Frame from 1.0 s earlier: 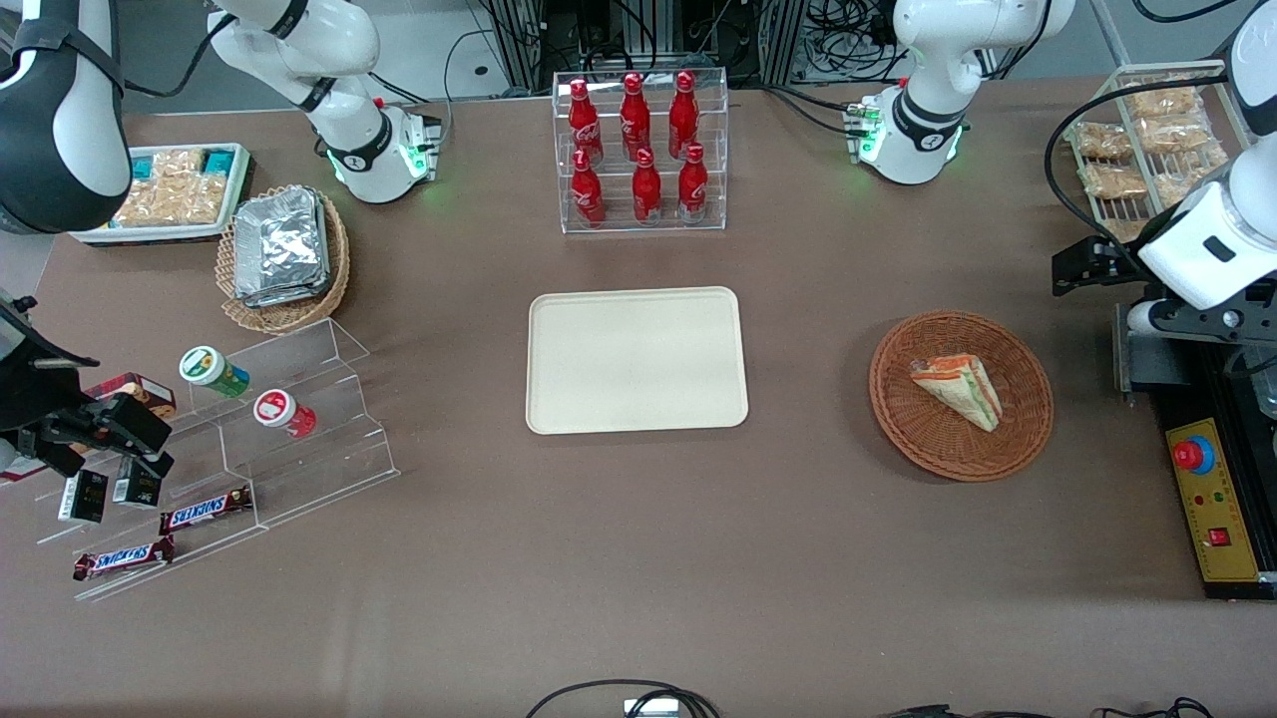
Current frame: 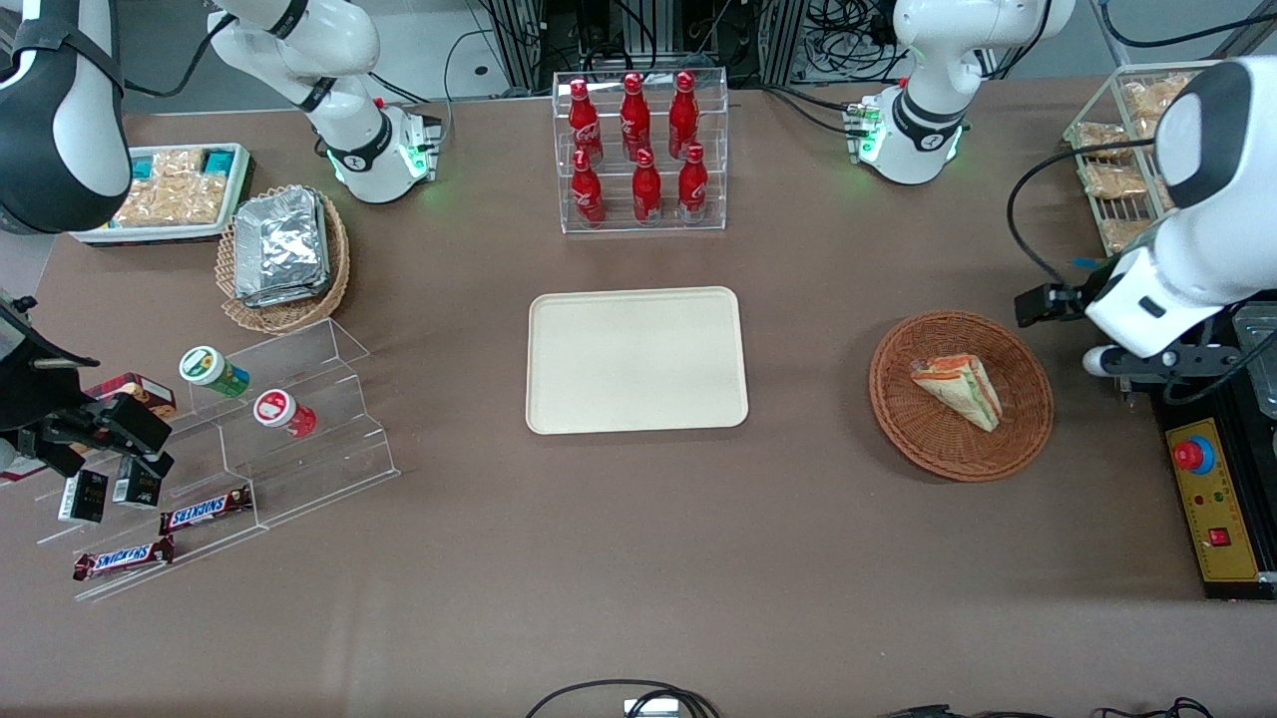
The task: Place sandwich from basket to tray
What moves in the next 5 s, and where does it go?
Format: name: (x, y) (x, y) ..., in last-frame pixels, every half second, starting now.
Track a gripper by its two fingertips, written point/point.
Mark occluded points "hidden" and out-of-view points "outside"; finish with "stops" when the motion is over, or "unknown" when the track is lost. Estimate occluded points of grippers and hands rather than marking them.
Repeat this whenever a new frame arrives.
wrapped triangular sandwich: (960, 387) (960, 387) (960, 387) (960, 387) (960, 387) (960, 387) (961, 387) (969, 388) (957, 383) (865, 371) (782, 349)
gripper: (1024, 320)/(1098, 319) (982, 360)/(1041, 341) (966, 375)/(1013, 344) (951, 385)/(992, 352) (941, 384)/(979, 350) (947, 388)/(983, 353) (949, 389)/(972, 365) (965, 383)/(976, 371) (954, 373)/(963, 367) (858, 353)/(869, 348) (773, 320)/(785, 319)

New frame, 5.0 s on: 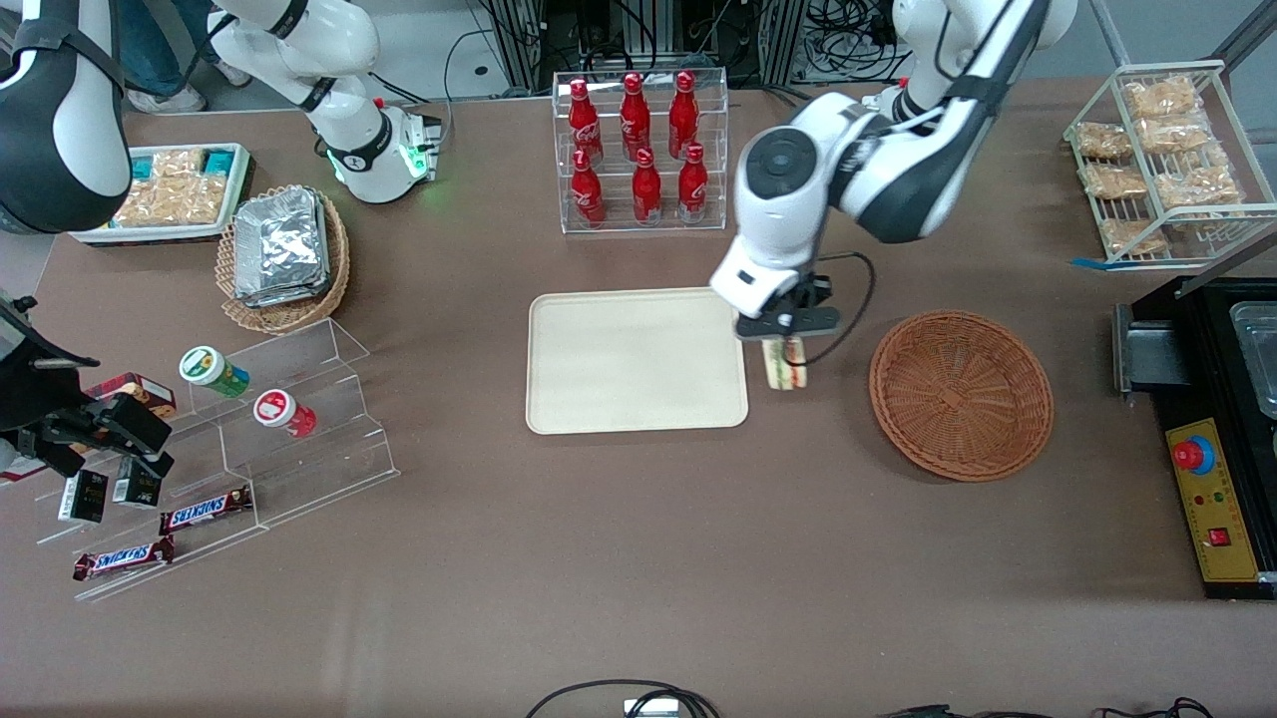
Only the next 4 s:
wrapped triangular sandwich: (782, 349) (750, 348) (718, 348) (694, 347) stops
gripper: (773, 320)/(785, 319) (719, 311)/(728, 312) (693, 326)/(705, 328) (688, 330)/(704, 330) (667, 332)/(716, 333) (705, 370)/(760, 361) (805, 414)/(863, 390) (892, 411)/(957, 386) (969, 367)/(1044, 348)

